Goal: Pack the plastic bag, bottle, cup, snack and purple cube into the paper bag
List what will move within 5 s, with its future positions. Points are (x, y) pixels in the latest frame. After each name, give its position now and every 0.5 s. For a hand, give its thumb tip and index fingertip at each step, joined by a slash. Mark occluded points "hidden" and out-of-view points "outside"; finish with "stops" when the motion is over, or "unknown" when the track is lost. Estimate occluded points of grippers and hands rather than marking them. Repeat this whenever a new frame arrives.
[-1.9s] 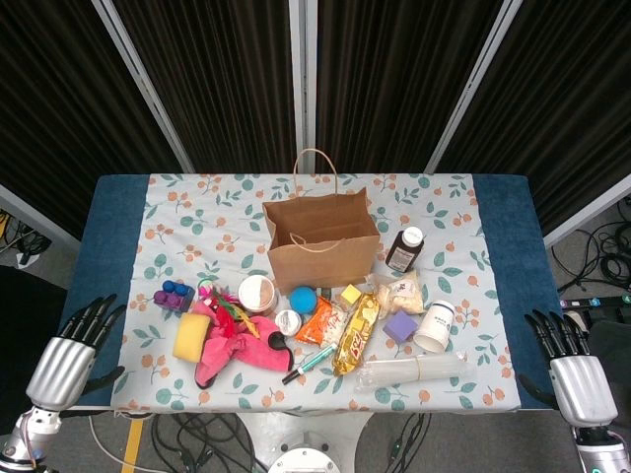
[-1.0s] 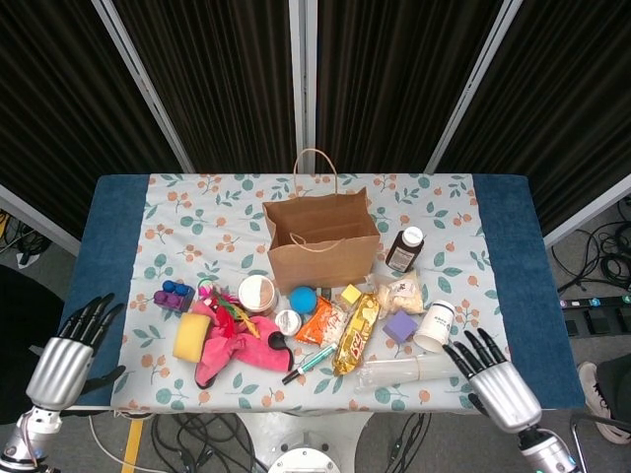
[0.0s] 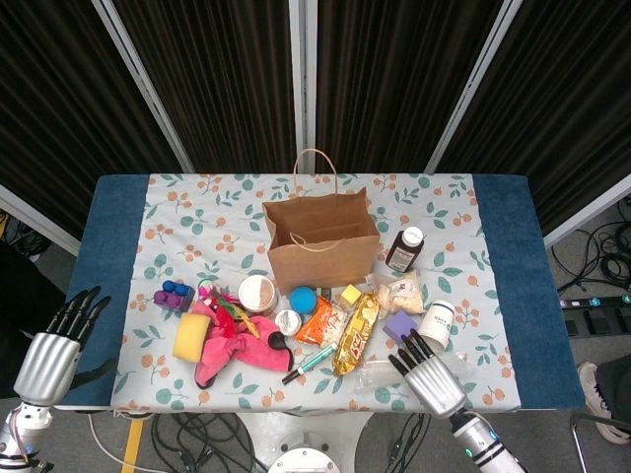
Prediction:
clear plastic bag bundle: (413, 371) (413, 369) (426, 326) (385, 223) (317, 158) (309, 186) (311, 205) (301, 229) (297, 238) stops
left robot hand: (114, 360)/(109, 298) (111, 359)/(107, 296) (116, 360)/(112, 297) (119, 357)/(118, 295) (121, 348)/(121, 287) (120, 343)/(121, 283) (121, 341)/(119, 282) (122, 342)/(121, 283) (124, 345)/(122, 285) (124, 348)/(125, 288) (132, 350)/(136, 292)
right robot hand: (411, 384)/(389, 356) (411, 380)/(392, 357) (421, 340)/(412, 313) (385, 237)/(385, 200) (320, 178)/(330, 135) (311, 203)/(318, 164) (325, 219)/(325, 179) (369, 229)/(372, 175) (414, 255)/(423, 196) (438, 266)/(458, 215) (441, 263)/(455, 221)

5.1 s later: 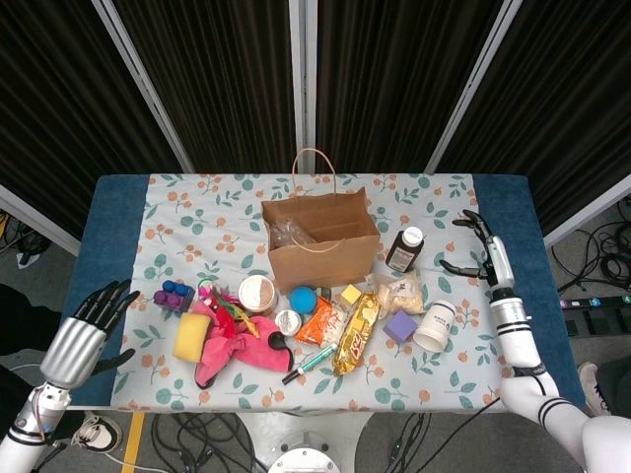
clear plastic bag bundle: (297, 238) (297, 238) (297, 238) (297, 238) (297, 238) (297, 238) (297, 238) (297, 238) (304, 236) (324, 230) (313, 237)
brown bottle with white cap: (404, 250) (404, 250) (404, 249) (403, 247) (409, 235) (425, 212) (389, 204) (349, 211) (335, 217) hidden hidden
brown paper bag: (321, 241) (321, 241) (321, 241) (321, 241) (321, 241) (321, 241) (321, 241) (321, 241) (325, 241) (334, 240) (336, 239)
left robot hand: (134, 351)/(139, 293) (131, 350)/(137, 291) (131, 348)/(136, 289) (129, 348)/(133, 288) (132, 348)/(134, 289) (135, 349)/(134, 289) (129, 347)/(126, 287) (126, 343)/(120, 282) (126, 341)/(119, 280) (129, 341)/(121, 279) (131, 342)/(124, 280)
right robot hand: (441, 262)/(453, 223) (406, 270)/(414, 226) (399, 263)/(408, 232) (398, 256)/(401, 235) (405, 246)/(406, 225) (418, 225)/(422, 198) (382, 218)/(384, 188) (344, 226)/(344, 196) (332, 233)/(334, 198) (338, 238)/(342, 189) (408, 253)/(412, 201)

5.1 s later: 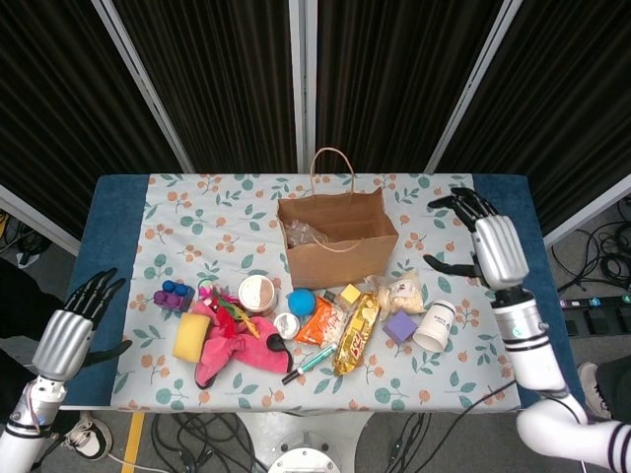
white paper cup: (435, 327) (435, 327) (435, 327) (435, 325) (439, 329) (439, 320) (417, 265) (349, 212) (331, 221) (357, 239) (357, 239)
right robot hand: (425, 257)/(429, 205) (476, 336)/(456, 294) (465, 338)/(429, 304) (448, 341)/(413, 309) (452, 347)/(420, 317) (451, 338)/(424, 308) (426, 291)/(407, 249) (351, 241)/(345, 189) (321, 236)/(321, 180) (333, 245)/(335, 175) (350, 309)/(336, 262)

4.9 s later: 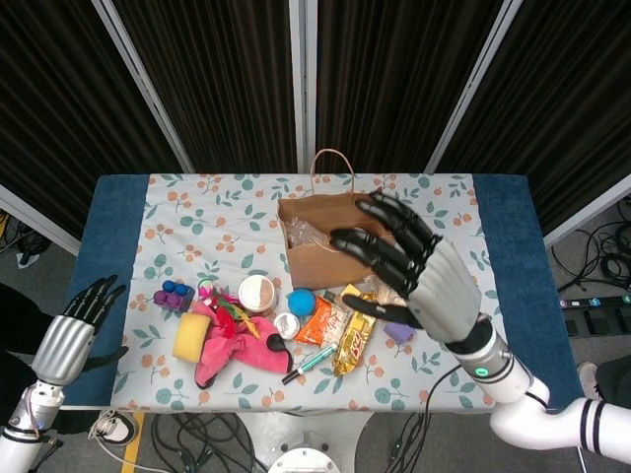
gold snack packet: (356, 334) (356, 334) (356, 334) (356, 334) (354, 332) (348, 328) (305, 311) (286, 236) (349, 181) (350, 208) (323, 237)
green marker pen: (309, 364) (309, 364) (309, 364) (309, 364) (308, 364) (302, 361) (315, 373) (333, 396) stops
left robot hand: (127, 348)/(125, 287) (129, 352)/(128, 291) (125, 351)/(124, 290) (117, 349)/(115, 287) (113, 348)/(110, 286) (112, 348)/(109, 286) (117, 348)/(113, 286) (121, 346)/(118, 285) stops
right robot hand: (343, 298)/(331, 239) (371, 341)/(348, 323) (363, 341)/(338, 328) (359, 342)/(333, 330) (358, 341)/(333, 331) (352, 338)/(329, 326) (321, 327)/(296, 299) (312, 266)/(294, 209) (360, 203)/(361, 158) (357, 225)/(358, 189) (355, 232)/(357, 183)

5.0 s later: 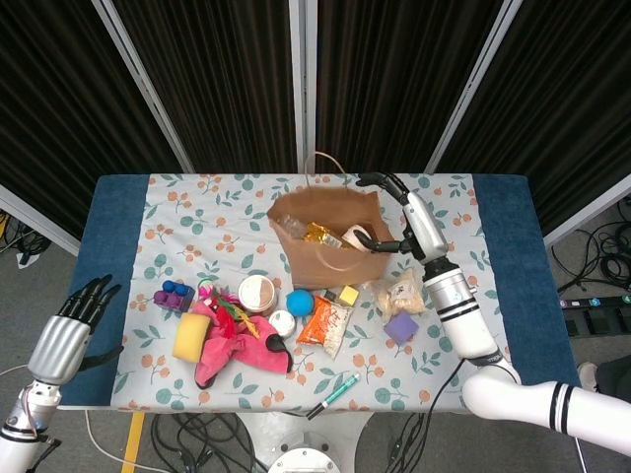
purple cube: (400, 328) (401, 329) (401, 329) (401, 329) (402, 329) (405, 333) (413, 343) (417, 348) (417, 348) (416, 347) (414, 327)
right robot hand: (355, 232)/(357, 183) (382, 225)/(390, 164) (451, 301)/(447, 257) (436, 351)/(420, 296) (418, 357)/(399, 303) (415, 364)/(395, 310) (425, 374)/(405, 318) (426, 372)/(406, 317) (420, 367)/(400, 317) (419, 362)/(405, 330) (418, 343)/(406, 313)

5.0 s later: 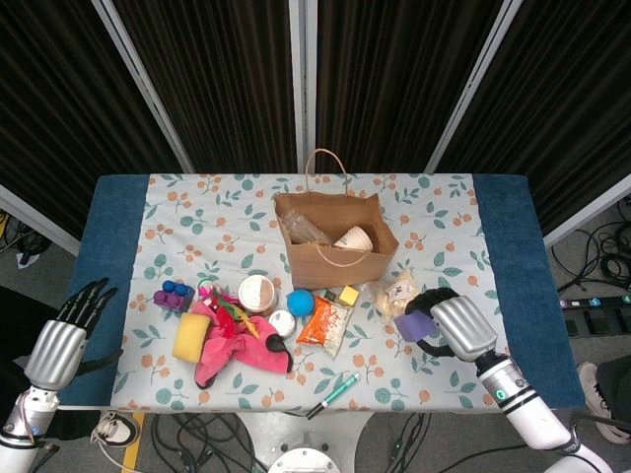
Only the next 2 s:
purple cube: (414, 325) (374, 245) (331, 235) (334, 230) (334, 230)
left robot hand: (122, 351)/(117, 289) (124, 347)/(119, 286) (124, 345)/(119, 284) (133, 353)/(131, 292) (137, 369)/(141, 307)
right robot hand: (418, 342)/(406, 311) (377, 265)/(367, 230) (339, 244)/(331, 163) (443, 273)/(438, 199) (543, 362)/(546, 297)

